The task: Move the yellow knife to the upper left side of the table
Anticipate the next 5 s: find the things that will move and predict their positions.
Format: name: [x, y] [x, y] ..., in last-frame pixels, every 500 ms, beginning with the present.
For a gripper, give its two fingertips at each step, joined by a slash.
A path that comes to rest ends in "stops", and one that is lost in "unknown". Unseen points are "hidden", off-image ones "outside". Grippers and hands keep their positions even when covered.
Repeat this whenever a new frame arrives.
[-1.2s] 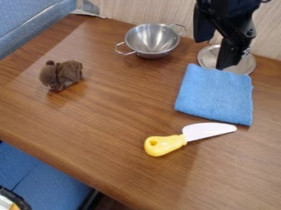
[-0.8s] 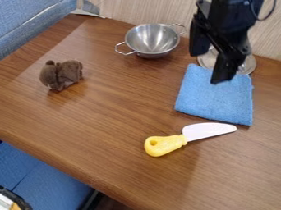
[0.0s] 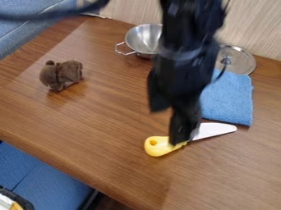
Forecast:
toy knife with yellow handle: [188, 138] [192, 140] [194, 141] [184, 131] [169, 115] [136, 58] [109, 33] [91, 29] [89, 32] [91, 41] [92, 46]
black robot gripper: [159, 110]/[178, 143] [157, 137]/[171, 165] [164, 142]/[173, 160] [154, 136]/[163, 152] [137, 124]/[147, 139] [110, 69]/[121, 79] [88, 45]/[99, 53] [73, 40]/[84, 47] [72, 41]/[85, 49] [73, 47]/[93, 56] [73, 48]/[97, 58]

